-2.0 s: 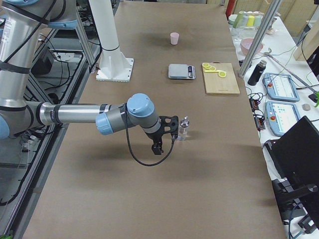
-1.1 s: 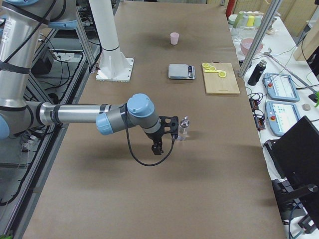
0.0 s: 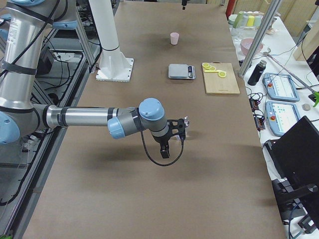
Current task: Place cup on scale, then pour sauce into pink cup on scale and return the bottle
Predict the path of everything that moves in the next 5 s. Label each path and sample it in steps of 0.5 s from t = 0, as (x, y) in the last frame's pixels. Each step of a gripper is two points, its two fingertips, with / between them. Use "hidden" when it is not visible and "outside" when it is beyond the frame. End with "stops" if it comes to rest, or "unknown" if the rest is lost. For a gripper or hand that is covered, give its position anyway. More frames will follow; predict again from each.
robot's left gripper: (182, 6)/(182, 10) (180, 12)/(182, 16) (180, 16)/(182, 21) (178, 18)/(181, 23) (176, 23)/(179, 28) (174, 26)/(177, 31) (173, 27)/(175, 31) (172, 28)/(175, 32) (172, 29)/(175, 33) (171, 30)/(173, 35) (171, 32)/(173, 35)
robot's right gripper: (167, 139)/(168, 156) (169, 141)/(172, 157) (169, 142)/(174, 157) (166, 146)/(172, 162) (169, 143)/(177, 158) (174, 143)/(184, 156) (175, 141)/(185, 153) (177, 136)/(188, 148) (176, 133)/(187, 144) (175, 133)/(185, 144) (177, 129)/(187, 140)

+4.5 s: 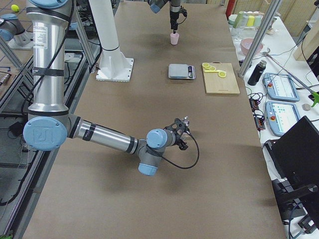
pink cup: (174, 38) (174, 38) (174, 38) (174, 38) (174, 38) (175, 38) (175, 38) (176, 39) (179, 40) (181, 41) (183, 48)
robot's left gripper: (171, 30)/(173, 34) (171, 32)/(173, 35) (171, 33)/(173, 36) (171, 33)/(173, 36) (172, 35)/(173, 37) (172, 36)/(173, 37) (173, 36)/(173, 36) (174, 36)/(174, 36) (176, 36)/(176, 36) (179, 38)/(179, 39) (180, 45)/(180, 45)
robot's right gripper: (175, 133)/(185, 144) (176, 130)/(187, 140) (178, 127)/(189, 137) (179, 125)/(189, 135) (177, 123)/(187, 133) (177, 122)/(187, 132) (178, 121)/(188, 131) (179, 123)/(189, 132) (181, 125)/(188, 133) (182, 124)/(190, 131) (185, 122)/(192, 129)

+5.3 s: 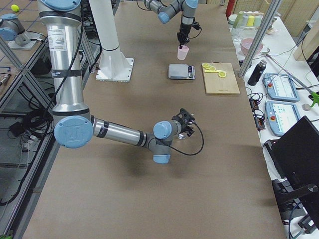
pink cup: (183, 53) (183, 57) (183, 61) (183, 64) (182, 65) hidden hidden hidden (181, 66) stops
clear glass sauce bottle: (185, 128) (187, 122) (189, 117) (190, 108) (188, 98) (187, 92) (186, 85) (185, 81) (184, 77) (183, 75) (183, 73)
robot's left gripper: (180, 49)/(180, 49) (182, 56)/(182, 56) (181, 58)/(181, 58) (179, 61)/(179, 61) (179, 62)/(179, 62) (178, 61)/(179, 62) (176, 56)/(181, 61) (177, 46)/(181, 51) (178, 32)/(181, 37) (184, 20)/(186, 25) (187, 9)/(187, 15)
robot's right gripper: (185, 122)/(192, 128) (185, 119)/(192, 125) (189, 114)/(196, 120) (190, 101)/(198, 106) (185, 94)/(193, 98) (183, 87)/(191, 89) (183, 82)/(191, 84) (183, 79)/(191, 80) (182, 76)/(190, 77) (183, 73)/(190, 73) (182, 72)/(190, 71)

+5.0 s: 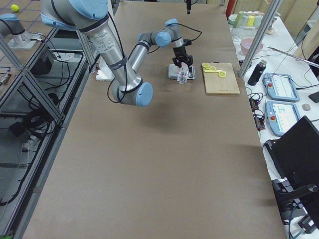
clear glass sauce bottle: (183, 73) (180, 72) (179, 73) (178, 74) (178, 74) (179, 74) (179, 74) (179, 73) (177, 73) stops
robot's left gripper: (187, 9)/(187, 14) (186, 4)/(186, 9) (183, 2)/(182, 7) outside/(180, 4) outside/(178, 3) stops
robot's right gripper: (182, 72)/(190, 71) (178, 72)/(186, 71) (174, 75)/(181, 73) (174, 75)/(182, 74) (179, 73)/(187, 72) (180, 75)/(187, 73) (179, 76)/(187, 74) (177, 76)/(185, 74) (175, 76)/(183, 74) stops

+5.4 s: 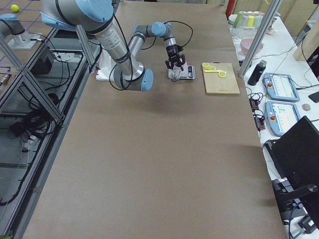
clear glass sauce bottle: (176, 72) (176, 72) (176, 72) (181, 74) (185, 79) (188, 90) (189, 100) (188, 110) (187, 118) (186, 123) (185, 127)
robot's right gripper: (175, 75)/(182, 72) (175, 74)/(183, 72) (176, 73)/(183, 71) (179, 72)/(187, 71) (184, 77)/(192, 78) (187, 86)/(195, 89) (190, 101)/(199, 105) (189, 110)/(197, 115) (186, 111)/(194, 118) (184, 116)/(192, 123) (184, 121)/(192, 128)

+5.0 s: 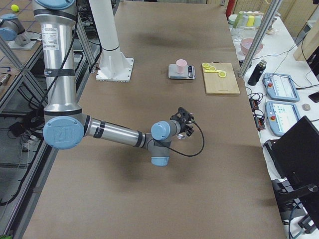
robot's right gripper: (184, 121)/(192, 128) (185, 122)/(192, 129) (184, 122)/(192, 129) (184, 120)/(192, 127) (183, 121)/(192, 128) (180, 120)/(191, 130) (176, 123)/(187, 132) (176, 126)/(186, 137) (181, 133)/(189, 148) (189, 145)/(193, 163) (198, 157)/(200, 176)

